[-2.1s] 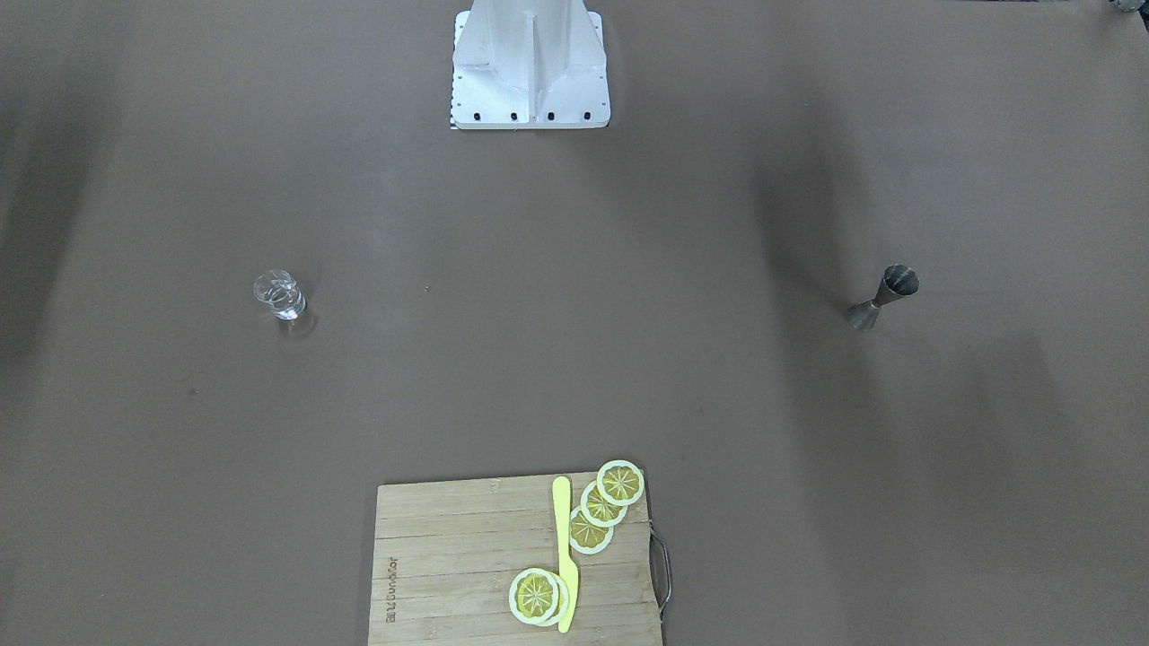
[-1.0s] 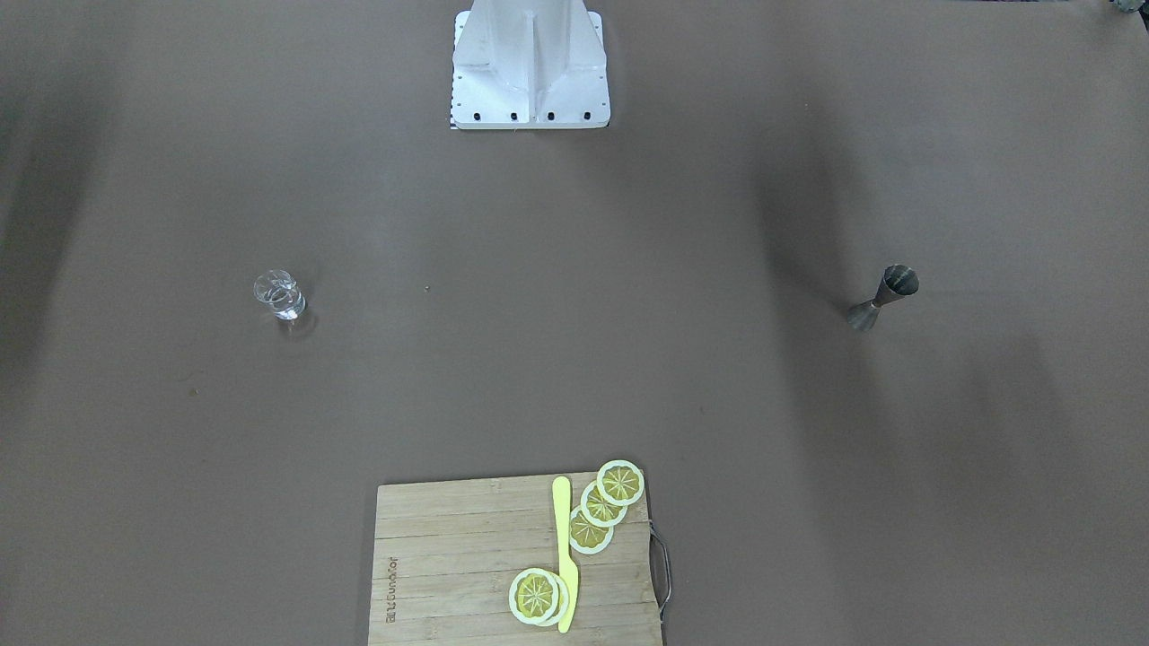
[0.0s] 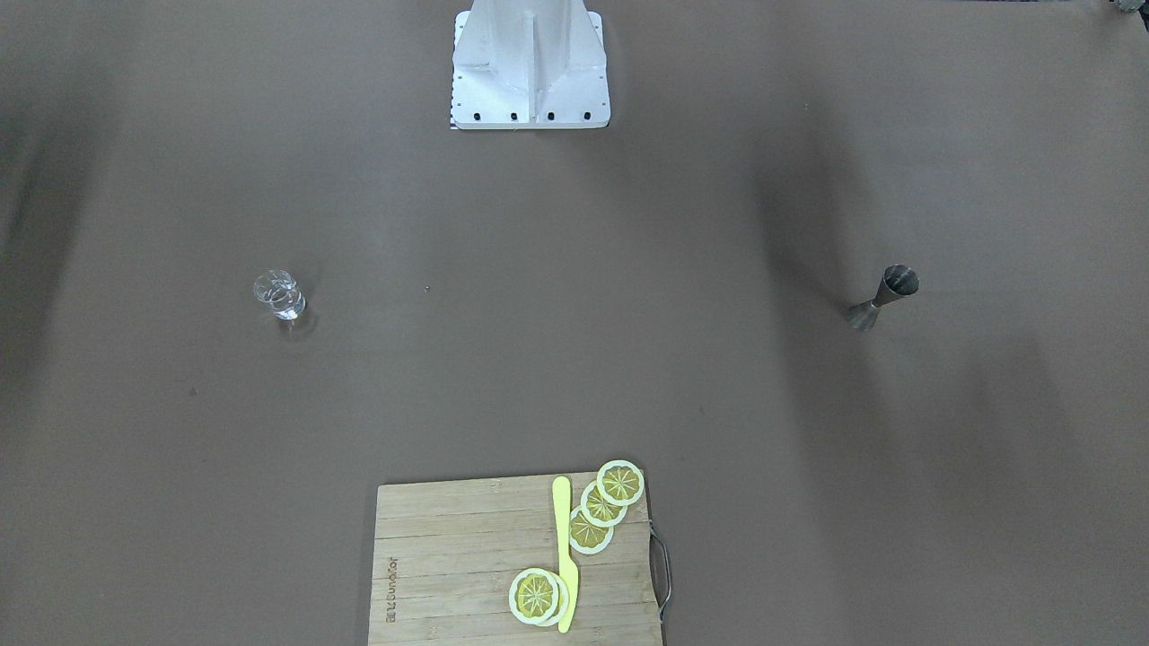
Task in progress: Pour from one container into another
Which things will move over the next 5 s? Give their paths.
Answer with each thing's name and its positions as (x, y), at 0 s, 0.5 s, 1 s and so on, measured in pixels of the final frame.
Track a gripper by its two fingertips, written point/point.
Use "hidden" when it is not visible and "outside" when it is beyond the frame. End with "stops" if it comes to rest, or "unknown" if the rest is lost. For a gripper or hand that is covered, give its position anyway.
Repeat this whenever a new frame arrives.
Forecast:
robot's right gripper: outside outside outside outside outside outside outside outside (87, 329)/(48, 399) (121, 331)/(89, 400) (186, 308)/(159, 373)

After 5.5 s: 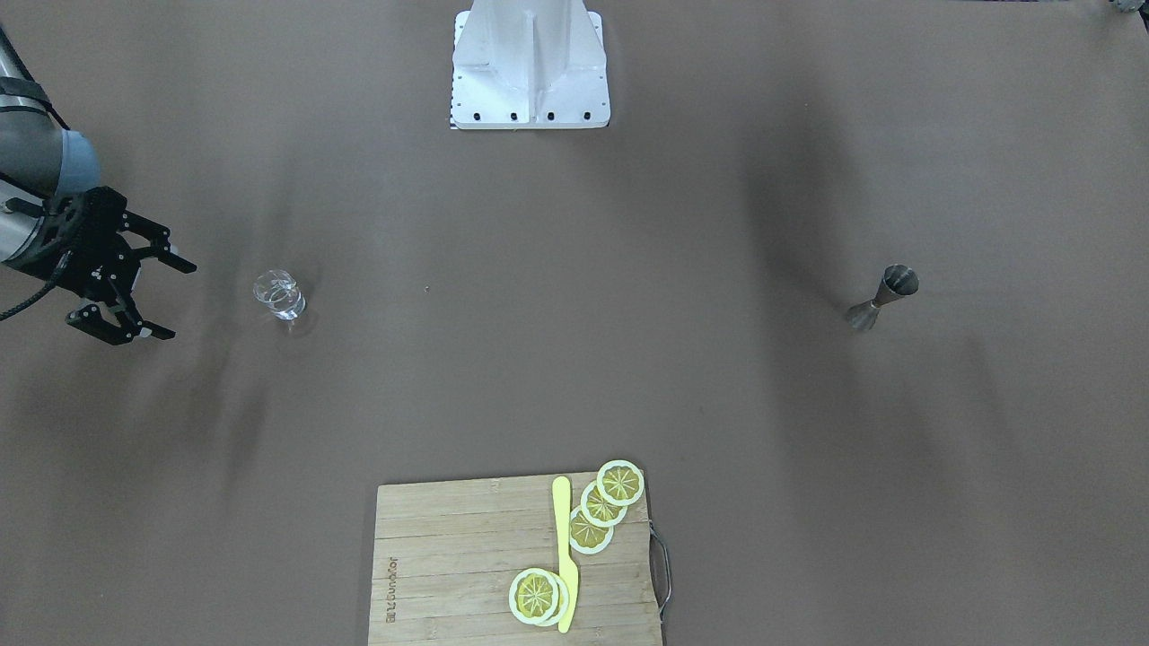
robot's left gripper: outside outside outside/(1123, 170) (1110, 200)/(1051, 169) (1045, 231)/(978, 199) (972, 246)/(906, 217) (927, 249)/(863, 222) (927, 246)/(861, 226) (935, 240)/(870, 229) (929, 247)/(874, 237) (905, 268)/(849, 263)
robot's right gripper: (195, 272)/(176, 332) (208, 256)/(194, 313) (218, 257)/(206, 313) (239, 265)/(227, 321) (267, 281)/(254, 336) (283, 275)/(271, 330) (287, 273)/(277, 327) (290, 275)/(279, 329) (293, 274)/(281, 328) (301, 271)/(288, 325) (304, 270)/(292, 323)

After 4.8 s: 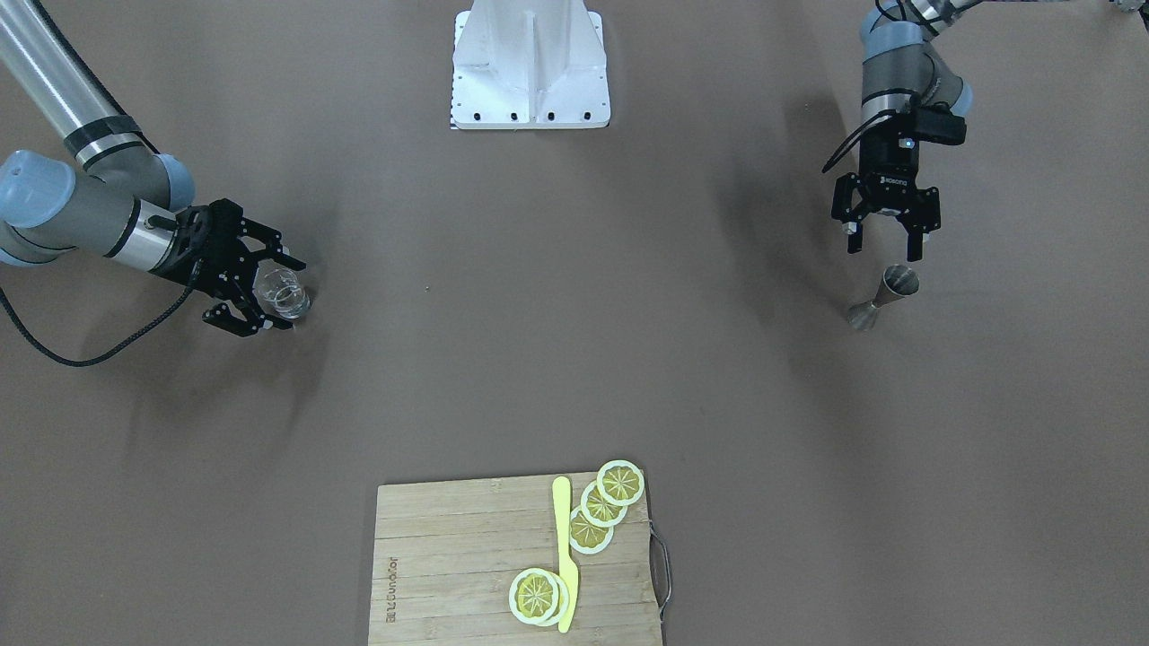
small clear glass cup: (282, 296) (282, 296) (282, 296) (282, 296) (280, 296) (277, 296) (265, 295) (239, 298) (205, 305) (216, 272) (227, 239)
steel double-cone jigger: (883, 296) (883, 296) (883, 296) (883, 296) (883, 294) (882, 288) (858, 273) (804, 248) (736, 224) (663, 221) (591, 217)
robot's left gripper: (913, 261)/(857, 253) (903, 272)/(846, 269) (899, 280)/(841, 279) (910, 299)/(852, 302) (912, 316)/(858, 320) (895, 320)/(864, 322) (873, 304)/(858, 304) (800, 284)/(784, 282) (737, 263)/(720, 260) (618, 251)/(602, 248) (563, 255)/(546, 251)
robot's right gripper: (304, 270)/(291, 323) (304, 270)/(292, 323) (301, 270)/(289, 323) (302, 273)/(290, 322) (303, 280)/(293, 321) (304, 287)/(297, 316) (289, 288)/(281, 318) (263, 293)/(255, 324) (233, 299)/(223, 333) (237, 268)/(227, 305) (254, 227)/(242, 266)

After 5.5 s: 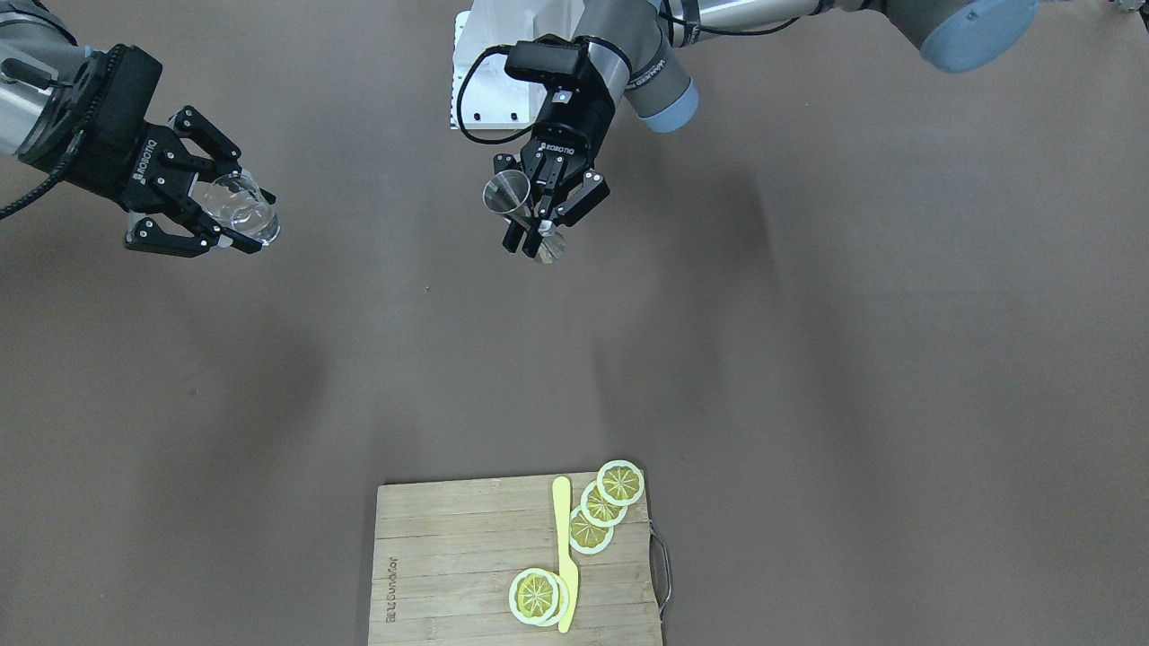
small clear glass cup: (237, 208) (281, 191) (322, 177) (329, 189) (336, 202) (351, 213) (378, 223) (406, 232) (424, 229) (441, 224) (452, 222)
steel double-cone jigger: (522, 214) (518, 230) (514, 246) (516, 251) (519, 255) stops
robot's left gripper: (517, 260)/(501, 256) (517, 284)/(501, 279) (518, 291)/(502, 286) (521, 296)/(505, 291) stops
robot's right gripper: (286, 200)/(274, 241) (329, 191)/(317, 233) (350, 171)/(338, 213) (355, 174)/(341, 217) (350, 197)/(338, 240) (359, 214)/(348, 257) (378, 221)/(369, 265) (403, 232)/(396, 276) (403, 224)/(400, 269) (430, 218)/(431, 262) (431, 219)/(432, 263)

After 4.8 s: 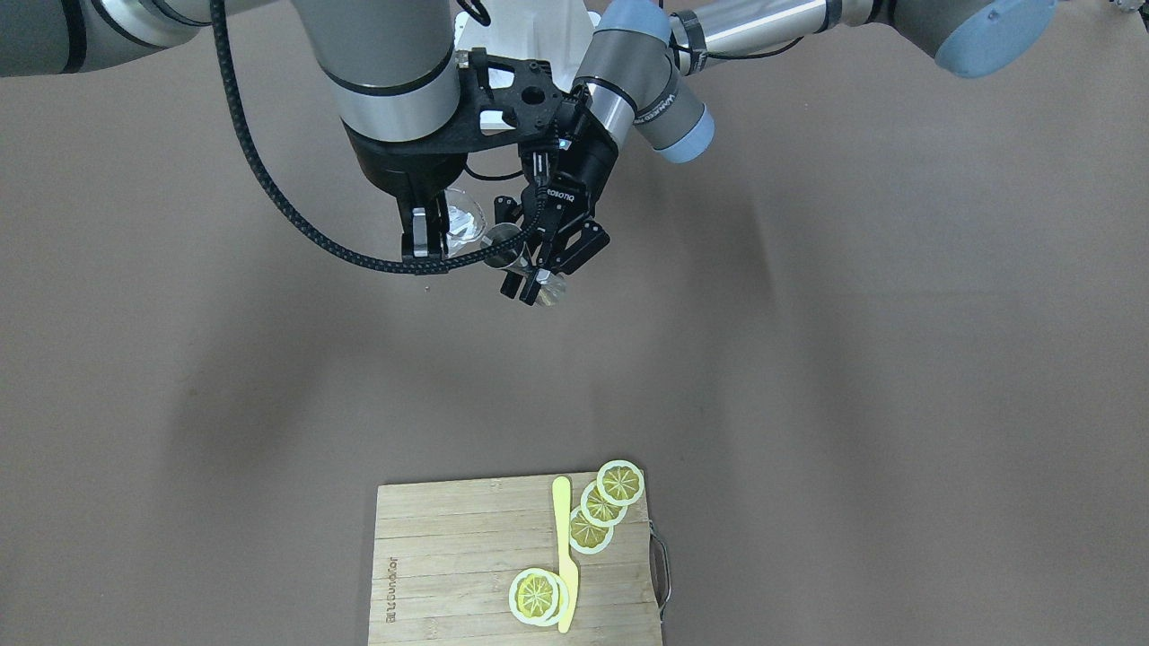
small clear glass cup: (451, 221) (453, 225) (456, 229) (458, 230) (461, 230) (462, 230) (460, 233) (458, 235) (462, 238) (467, 240) (443, 226)
robot's right gripper: (435, 218)/(437, 263) (433, 220)/(435, 264) (444, 219)/(448, 262) (442, 216)/(445, 259) (448, 216)/(452, 259) (446, 214)/(450, 258) (438, 212)/(442, 256) (440, 214)/(444, 258) (446, 217)/(450, 262) (455, 227)/(462, 272) (433, 227)/(440, 272)

